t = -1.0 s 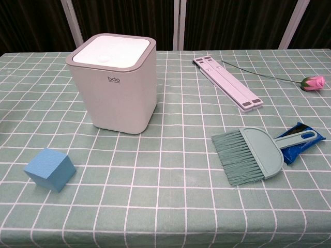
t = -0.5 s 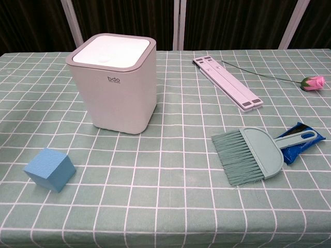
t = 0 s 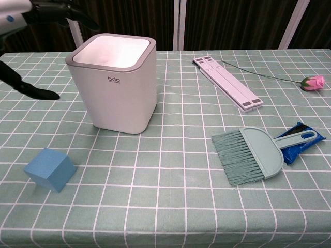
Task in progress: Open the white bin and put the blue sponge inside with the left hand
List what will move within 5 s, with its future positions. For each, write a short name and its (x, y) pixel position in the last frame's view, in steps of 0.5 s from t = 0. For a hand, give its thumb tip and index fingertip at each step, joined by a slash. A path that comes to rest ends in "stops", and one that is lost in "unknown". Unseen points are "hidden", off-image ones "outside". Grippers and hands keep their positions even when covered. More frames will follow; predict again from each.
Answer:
white lidded bin: (114, 82) (115, 83) (113, 78) (115, 70) stops
blue sponge cube: (50, 169) (50, 169) (50, 169) (50, 169) (50, 169) (50, 169) (42, 157) (28, 84) (56, 8) (103, 18) hidden
left robot hand: (59, 97)/(99, 28) (81, 114)/(121, 58) (74, 109)/(113, 51) outside (22, 188)/(71, 129) (41, 192)/(79, 148) (40, 174)/(62, 144) (28, 94)/(45, 75) (55, 16)/(71, 0) (76, 47)/(95, 0) (34, 66)/(58, 0)

